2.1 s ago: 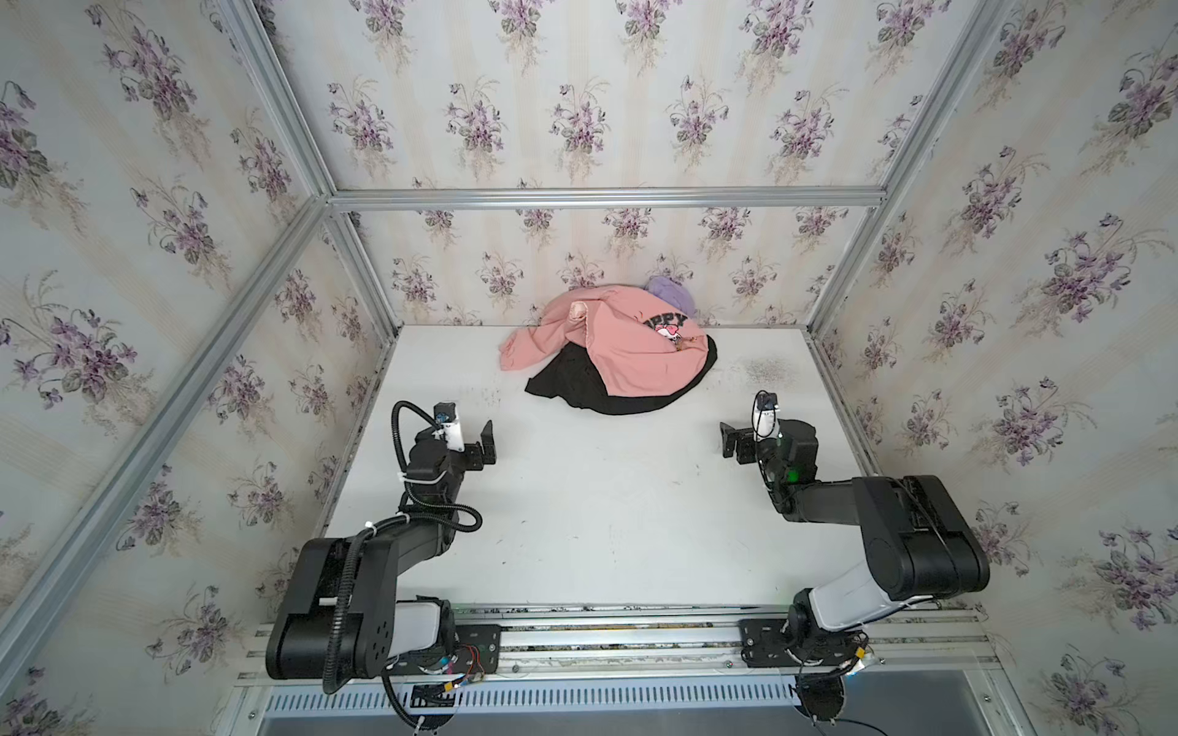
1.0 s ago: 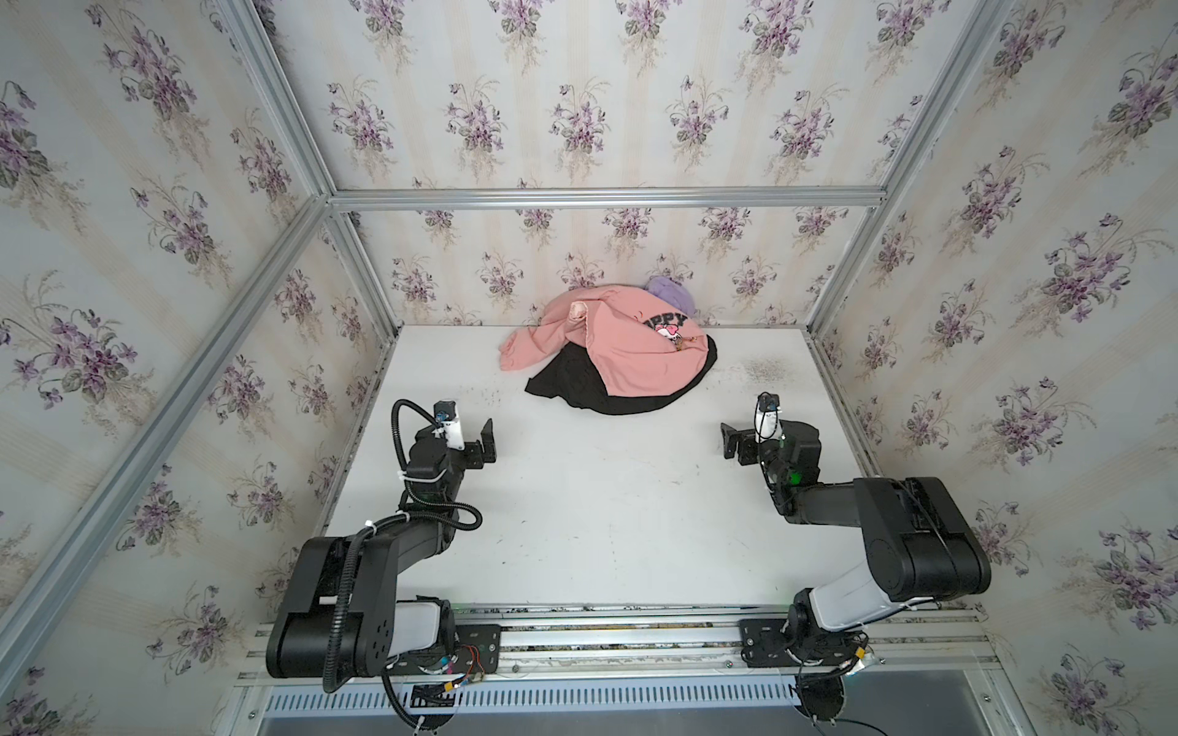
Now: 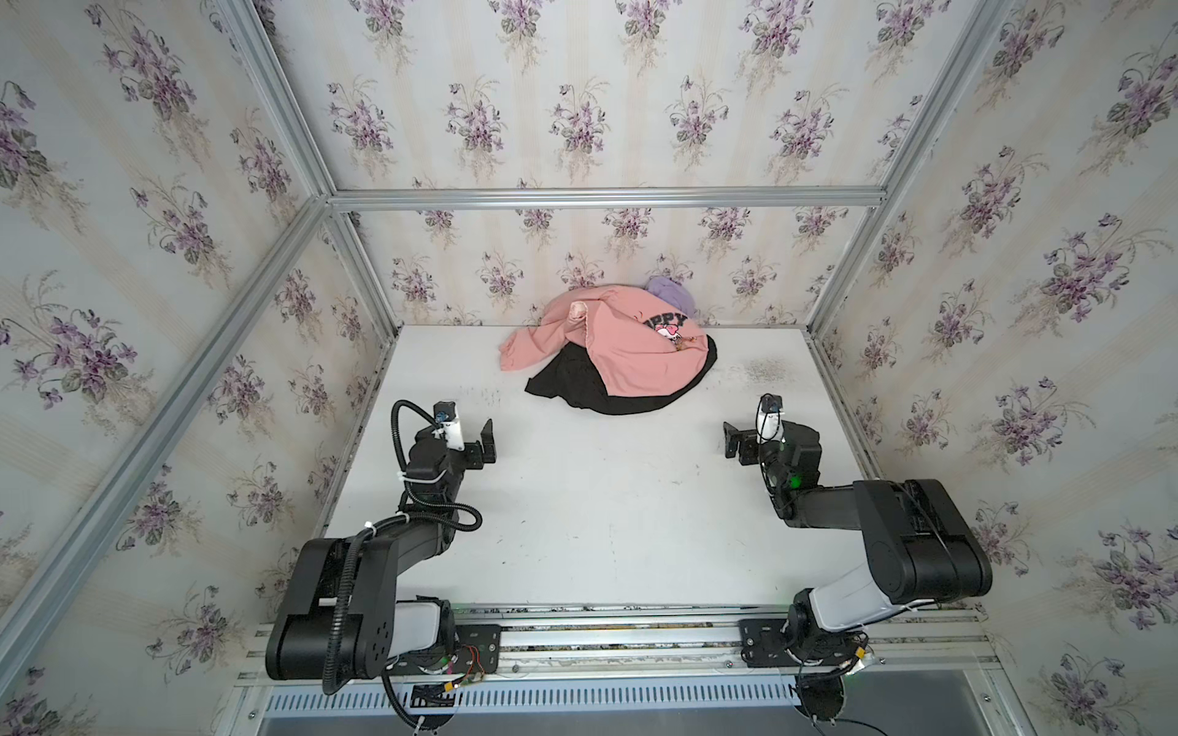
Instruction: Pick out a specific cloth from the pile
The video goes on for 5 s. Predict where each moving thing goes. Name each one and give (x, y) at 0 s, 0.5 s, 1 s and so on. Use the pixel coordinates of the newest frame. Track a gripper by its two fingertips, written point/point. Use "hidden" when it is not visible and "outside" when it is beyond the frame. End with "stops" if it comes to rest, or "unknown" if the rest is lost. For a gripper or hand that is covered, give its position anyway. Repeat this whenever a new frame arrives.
robot's left gripper: (446, 422)/(491, 423) (433, 406)/(481, 404) (418, 391)/(469, 380) (455, 397)/(496, 382) (501, 406)/(534, 388) (522, 407)/(553, 388) (533, 388)/(562, 371) (554, 378)/(577, 364) (562, 384)/(581, 369) (570, 379)/(577, 373) (575, 377)/(577, 375)
robot's right gripper: (724, 425)/(767, 420) (729, 410)/(773, 405) (740, 380)/(789, 374) (693, 403)/(734, 390) (680, 416)/(721, 415) (668, 424)/(703, 434) (649, 428)/(678, 440) (638, 417)/(664, 430) stops

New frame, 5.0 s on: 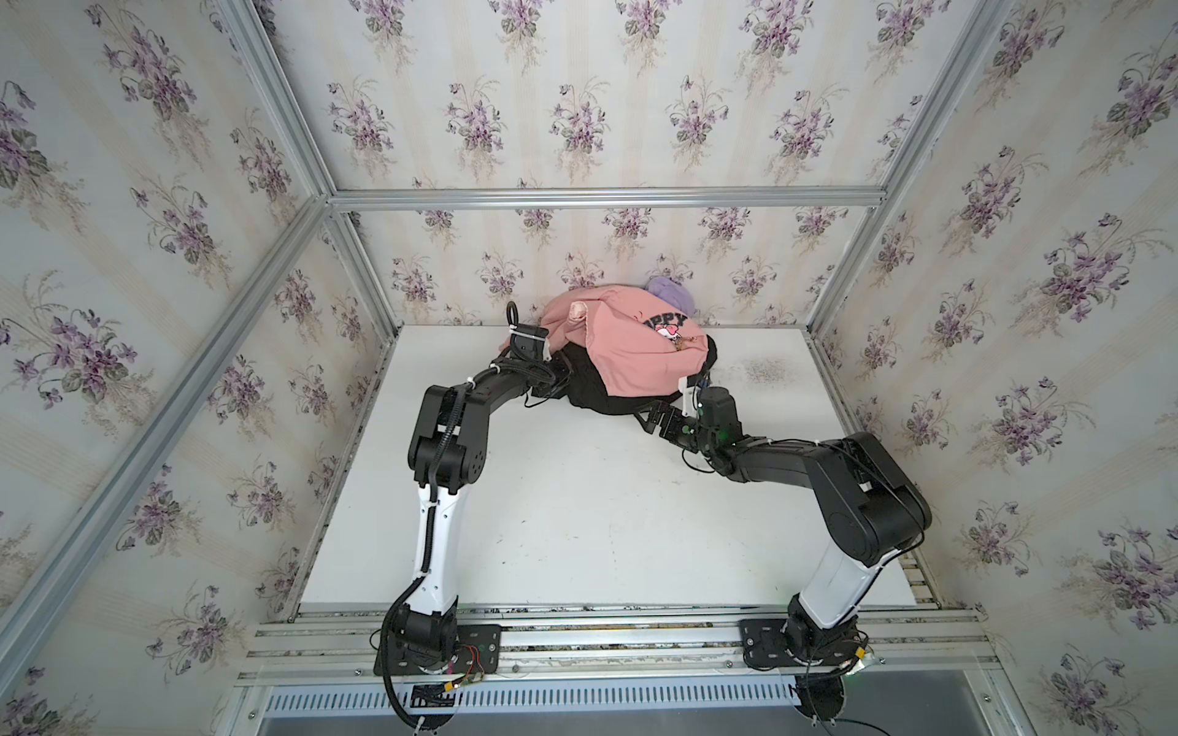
black cloth: (618, 375) (618, 375) (615, 372) (613, 369) (611, 365) (609, 362) (607, 358) (605, 355) (604, 352) (602, 346) (600, 338)
robot's left gripper: (575, 377)/(577, 375) (577, 369)/(578, 368) (581, 357)/(582, 356) (584, 348)/(585, 347) (585, 333)/(586, 332) (588, 327)/(589, 326) (593, 315)/(594, 314) (595, 305)/(596, 304) (595, 298)/(596, 297) (600, 286)/(601, 285) (602, 268)/(603, 267)
robot's right gripper: (635, 412)/(662, 424) (636, 409)/(664, 422) (640, 407)/(667, 420) (641, 405)/(669, 417) (644, 404)/(673, 415) (646, 402)/(676, 413) (648, 399)/(678, 410) (650, 398)/(680, 409) (651, 395)/(681, 406) (656, 389)/(689, 395) (663, 385)/(699, 388)

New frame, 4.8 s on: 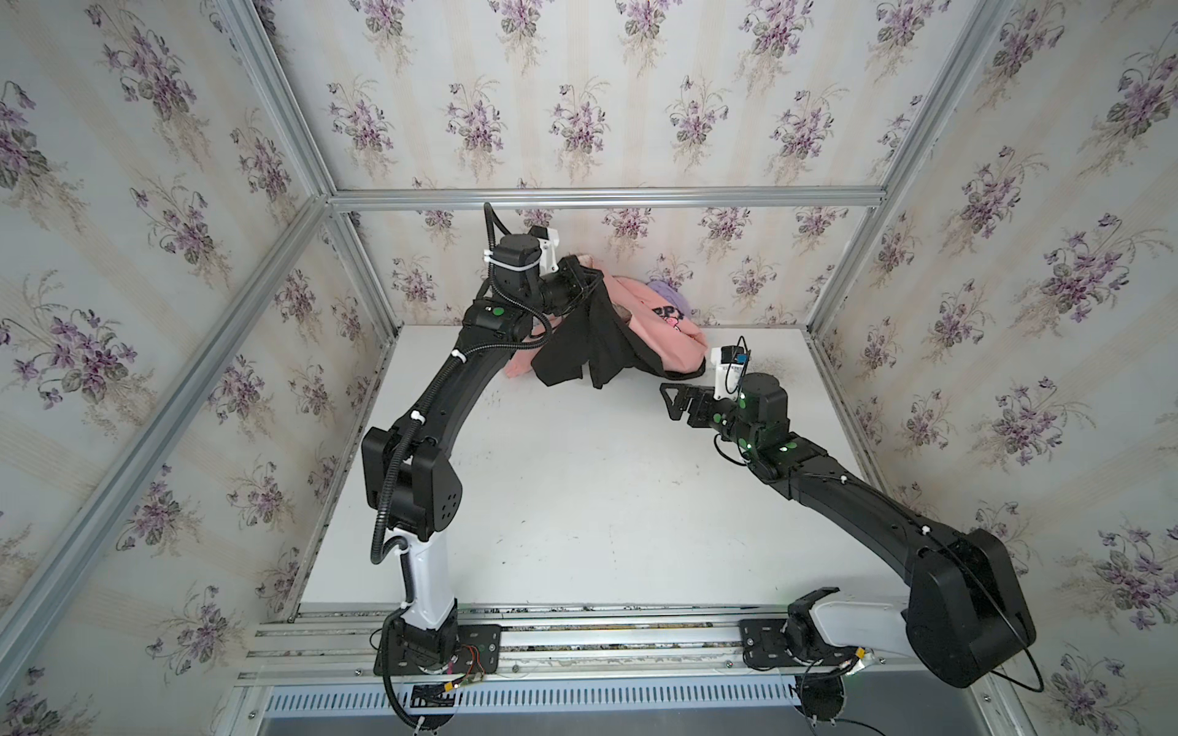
black cloth: (600, 340) (600, 333) (602, 326) (602, 322) (595, 327) (592, 312) (586, 311) (587, 331) (561, 398) (559, 436) (575, 427)
pink printed sweatshirt: (620, 328) (613, 335) (607, 340) (605, 346) (602, 355) stops
purple cloth: (666, 302) (665, 315) (666, 324) stops
robot's left gripper: (601, 273)/(602, 273) (603, 260)/(604, 259) (608, 240)/(609, 239) (612, 216)/(613, 216) (608, 197)/(609, 196) (598, 174)/(598, 173) (590, 155)/(591, 155) (579, 155)/(580, 155) (534, 229)/(535, 228) (562, 270)/(563, 270) (570, 303)/(572, 303)
robot's right gripper: (661, 386)/(697, 389) (665, 383)/(701, 385) (668, 382)/(705, 382) (670, 382)/(709, 376) (670, 383)/(709, 373) (674, 381)/(714, 370) (683, 385)/(722, 367) (695, 394)/(733, 364) (715, 389)/(760, 366) (716, 400)/(759, 379) (709, 407)/(751, 388)

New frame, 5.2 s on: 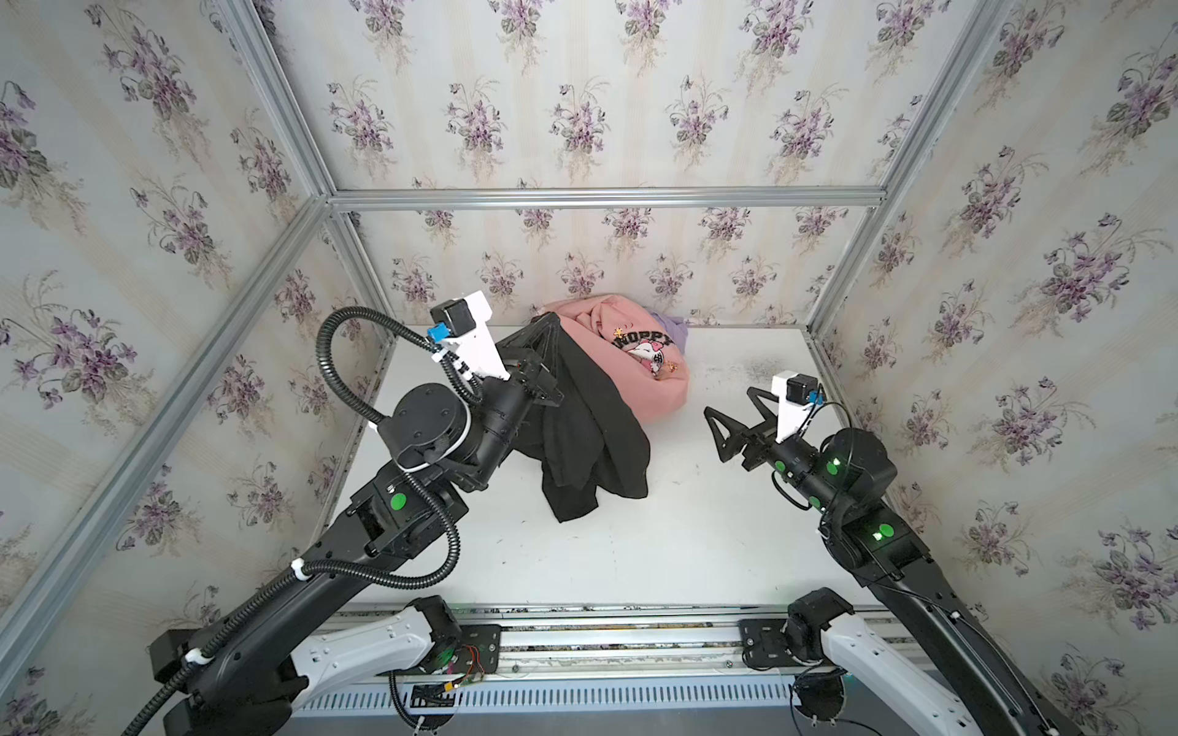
black cloth: (576, 421) (539, 456) (547, 468) (574, 480) (585, 487) (583, 493) (578, 493) (566, 495) (561, 497) stops
robot's left gripper: (555, 316)/(557, 316) (504, 352)/(506, 352) (538, 370)/(540, 371) (597, 410)/(598, 411) (616, 429)/(617, 430) (584, 444)/(585, 445) (543, 448)/(545, 448) (513, 473)/(515, 473) (502, 495)/(510, 489) (479, 482)/(506, 465) (456, 481)/(493, 458)
robot's right gripper: (706, 409)/(747, 390) (693, 415)/(731, 398) (688, 433)/(725, 419) (689, 435)/(727, 420) (689, 435)/(728, 419) (684, 436)/(722, 422) (675, 441)/(713, 426) (643, 463)/(677, 442) (589, 477)/(621, 449) (566, 475)/(598, 446) (540, 486)/(569, 451)

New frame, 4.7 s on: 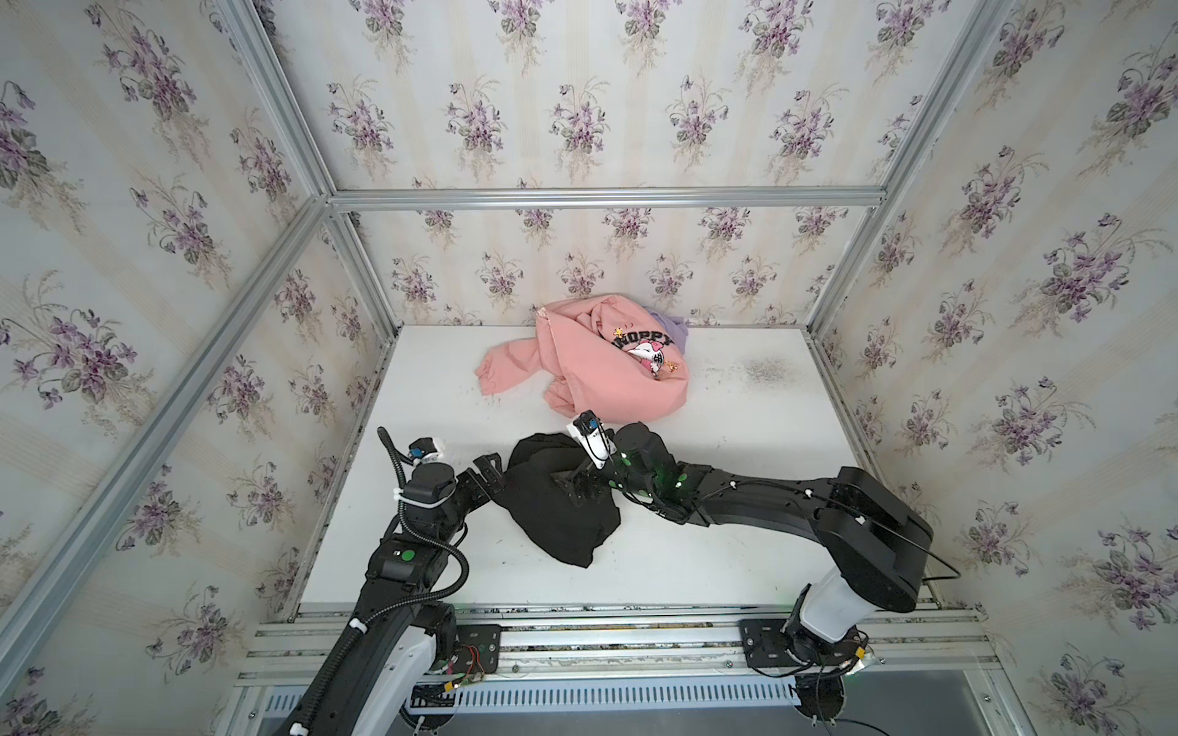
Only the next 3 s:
black cloth: (558, 499) (550, 505) (571, 509) (591, 512) stops
robot's left gripper: (462, 480)/(498, 457) (458, 481)/(494, 459) (456, 478)/(494, 456) (456, 477)/(494, 455) (445, 463)/(486, 444) (429, 432)/(477, 426) (437, 436)/(483, 432)
robot's right gripper: (552, 475)/(582, 443) (538, 506)/(565, 469) (559, 513)/(589, 477) (590, 512)/(624, 479) (605, 473)/(646, 440) (706, 446)/(750, 430) (737, 420)/(783, 419)

